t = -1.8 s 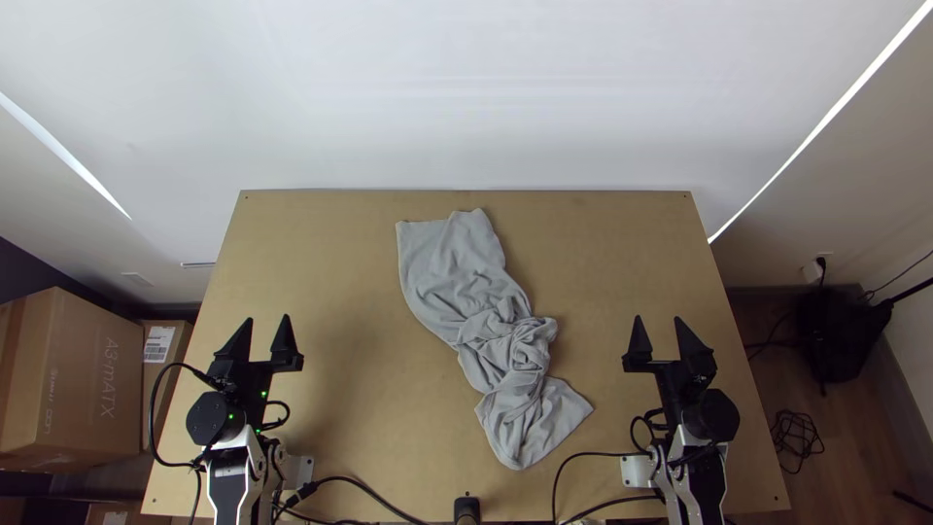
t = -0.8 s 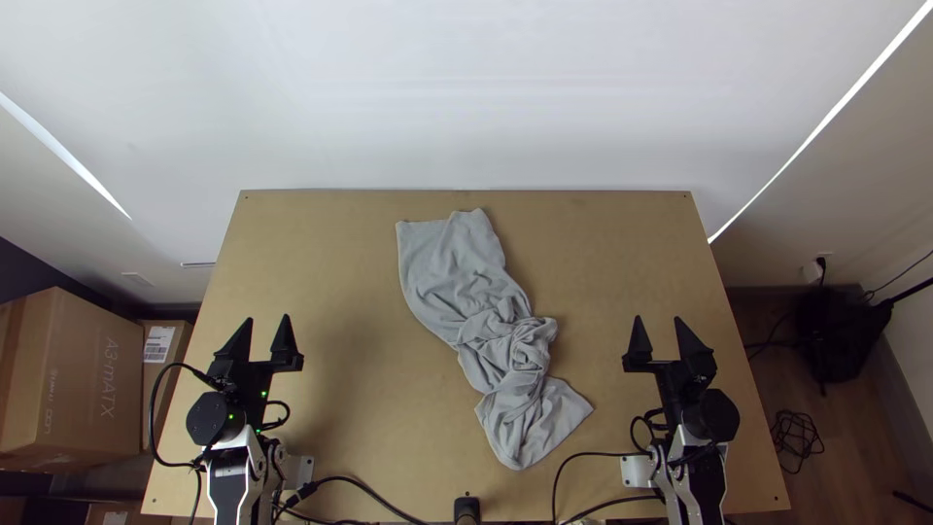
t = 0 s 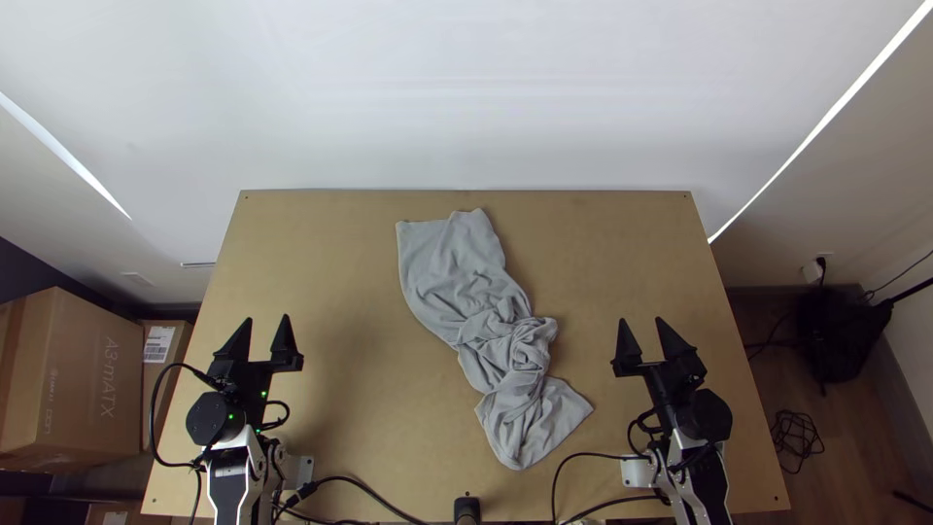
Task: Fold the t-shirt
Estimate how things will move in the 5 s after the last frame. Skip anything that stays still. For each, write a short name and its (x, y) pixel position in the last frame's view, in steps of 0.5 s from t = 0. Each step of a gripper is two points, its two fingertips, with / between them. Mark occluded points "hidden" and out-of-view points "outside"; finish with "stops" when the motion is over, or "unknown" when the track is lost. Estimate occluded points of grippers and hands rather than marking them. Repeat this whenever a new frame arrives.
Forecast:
grey t-shirt: (491, 334) (491, 334) (491, 334) (491, 334) (491, 334) (492, 333) (493, 333) (493, 332) (494, 331) (495, 330) (491, 313)
robot's left gripper: (255, 318)/(295, 316) (248, 299)/(292, 300) (242, 199)/(291, 204) (309, 212)/(349, 208) (315, 223)/(353, 214) (311, 224)/(349, 214) (329, 226)/(366, 220) (373, 214)/(407, 211) (380, 227)/(413, 225) (384, 235)/(416, 235) (338, 195)/(375, 190)
robot's right gripper: (619, 318)/(658, 316) (636, 297)/(678, 294) (621, 238)/(665, 235) (559, 256)/(595, 262) (535, 306)/(565, 328) (531, 325)/(560, 348) (539, 304)/(567, 328) (531, 315)/(560, 329) (533, 309)/(563, 318) (540, 303)/(571, 306) (560, 288)/(596, 282)

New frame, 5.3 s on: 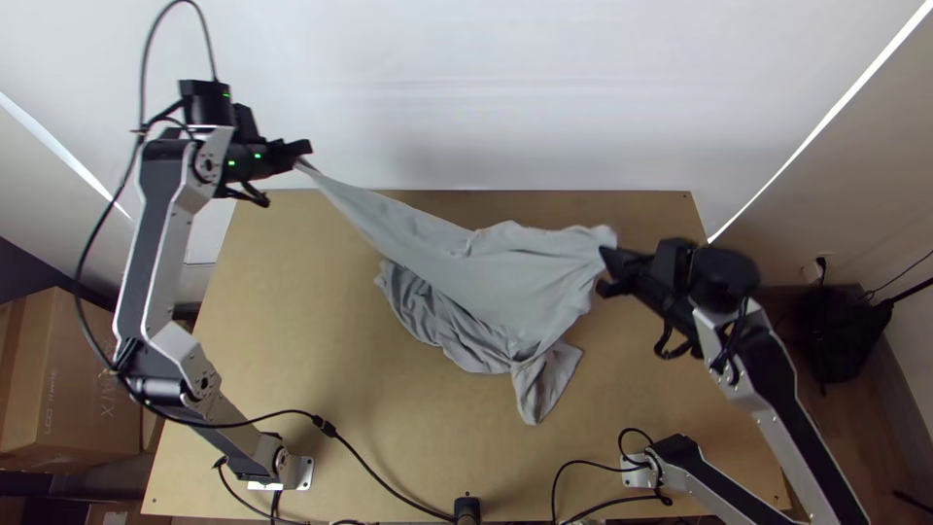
grey t-shirt: (484, 287) (417, 200) (413, 198) (452, 315) (445, 366) (455, 341) (464, 315) (468, 305) stops
robot's left gripper: (275, 166)/(317, 153) (149, 95)/(149, 95) outside outside (215, 283)/(260, 271) (300, 239)/(300, 239) (320, 202)/(320, 202) (309, 208)/(340, 196) (250, 194)/(282, 176) (235, 223)/(268, 205) (237, 231)/(270, 214)
robot's right gripper: (578, 247)/(619, 240) (597, 102)/(647, 102) (800, 42)/(846, 43) (837, 132)/(864, 121) (561, 256)/(599, 253) (560, 223)/(591, 233) (562, 184)/(590, 196) (569, 176)/(597, 191) (630, 204)/(664, 224) (609, 325)/(642, 342) (590, 347)/(622, 363)

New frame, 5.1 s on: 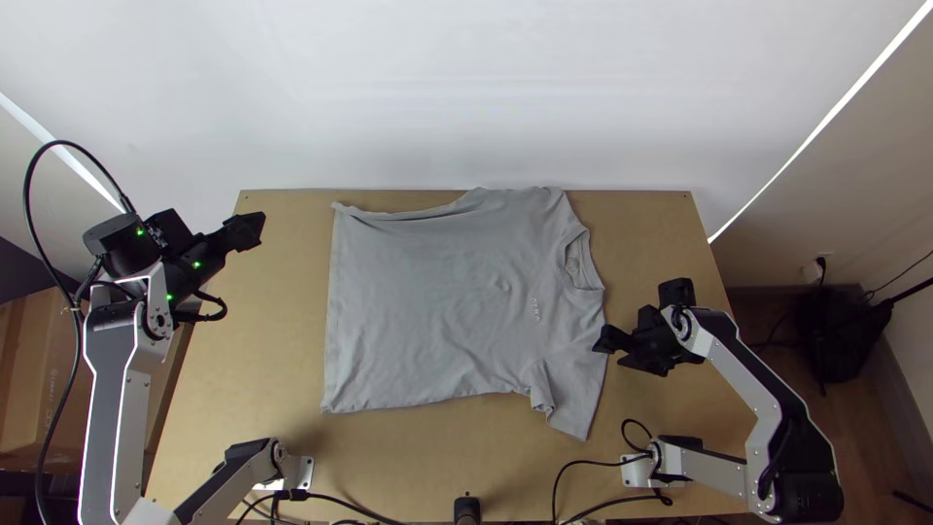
grey t-shirt: (468, 305) (468, 305) (468, 305) (468, 305) (468, 305) (468, 305) (470, 301) (471, 272) (465, 212) (463, 182) (477, 273)
robot's left gripper: (238, 232)/(271, 215) (239, 233)/(272, 216) (274, 297)/(311, 295) (293, 394)/(323, 414) (305, 401)/(334, 423) (312, 403)/(339, 426) (321, 394)/(347, 418) (303, 325)/(338, 340) (271, 206)/(271, 206) (179, 94)/(239, 94) outside/(59, 66)
robot's right gripper: (589, 346)/(620, 362) (581, 338)/(612, 351) (579, 343)/(610, 354) (579, 347)/(611, 357) (580, 349)/(611, 359) (580, 348)/(612, 359) (589, 344)/(622, 355) (606, 314)/(641, 324) (638, 198)/(677, 206) (688, 58)/(735, 69) (881, 39)/outside

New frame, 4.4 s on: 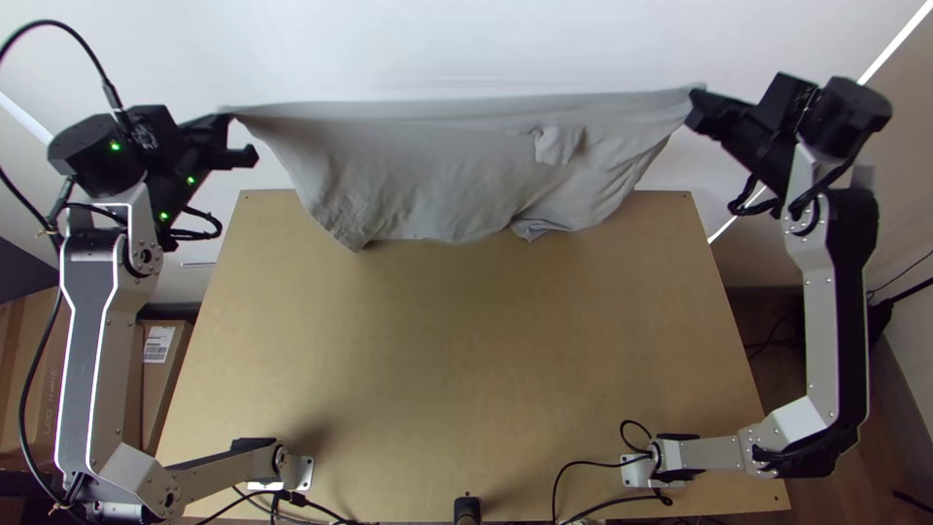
grey t-shirt: (461, 163) (475, 254) (488, 346) (458, 400) (477, 384) (475, 371) (476, 338) (477, 320) (477, 324) (478, 327) (478, 331)
robot's left gripper: (221, 114)/(229, 114) (47, 64)/(126, 55) outside (210, 273)/(210, 273) (289, 275)/(289, 275) (294, 261)/(325, 257) (312, 230)/(317, 229) (326, 220)/(326, 220) (324, 227)/(329, 226) (322, 244)/(322, 244) (320, 269)/(325, 268)
robot's right gripper: (674, 82)/(718, 92) (816, 15)/(874, 27) outside (668, 248)/(710, 244) (611, 255)/(647, 260) (589, 242)/(620, 251) (582, 212)/(612, 221) (575, 200)/(603, 210) (576, 199)/(605, 212) (581, 214)/(611, 227) (581, 245)/(612, 258)

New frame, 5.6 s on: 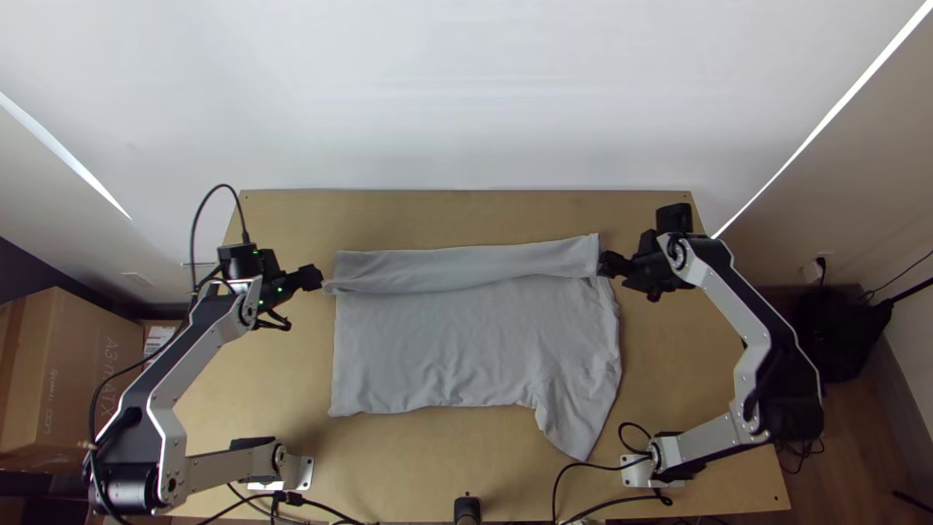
grey t-shirt: (478, 332) (478, 332) (478, 332) (478, 332) (478, 332) (478, 332) (478, 332) (478, 331) (479, 323) (478, 307) (475, 287)
robot's left gripper: (290, 282)/(325, 273) (275, 284)/(310, 274) (277, 284)/(313, 274) (291, 320)/(328, 323) (297, 393)/(327, 418) (311, 402)/(341, 426) (324, 405)/(351, 430) (324, 393)/(351, 418) (307, 384)/(335, 406) (320, 335)/(320, 335) (314, 275)/(348, 288)
robot's right gripper: (594, 269)/(627, 282) (619, 332)/(656, 350) (603, 363)/(639, 376) (593, 371)/(629, 382) (591, 372)/(627, 381) (608, 378)/(608, 378) (588, 374)/(624, 383) (615, 367)/(615, 367) (629, 362)/(629, 362) (616, 319)/(648, 328) (617, 270)/(621, 271)

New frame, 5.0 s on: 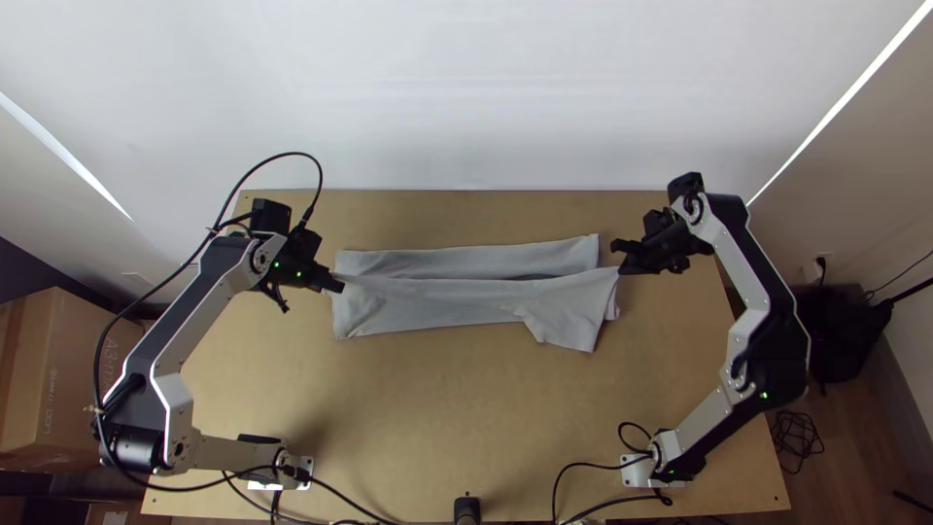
grey t-shirt: (475, 287) (472, 279) (472, 279) (472, 279) (472, 279) (463, 279) (412, 288) (402, 285) (428, 278) (445, 279) (458, 280)
robot's left gripper: (314, 275)/(348, 288) (335, 249)/(340, 251) (330, 257)/(359, 266) (311, 272)/(338, 272) (331, 286)/(355, 284) (353, 281)/(378, 277) (266, 299)/(290, 288) (293, 271)/(318, 269) (383, 241)/(412, 244) (440, 247)/(471, 249) (494, 254)/(525, 262)
robot's right gripper: (617, 270)/(621, 271) (604, 239)/(604, 239) (584, 241)/(615, 251) (590, 215)/(613, 234) (592, 217)/(608, 243) (593, 223)/(610, 247) (593, 240)/(611, 262) (593, 251)/(612, 271) (598, 254)/(617, 274) (597, 264)/(618, 284) (586, 284)/(611, 301)

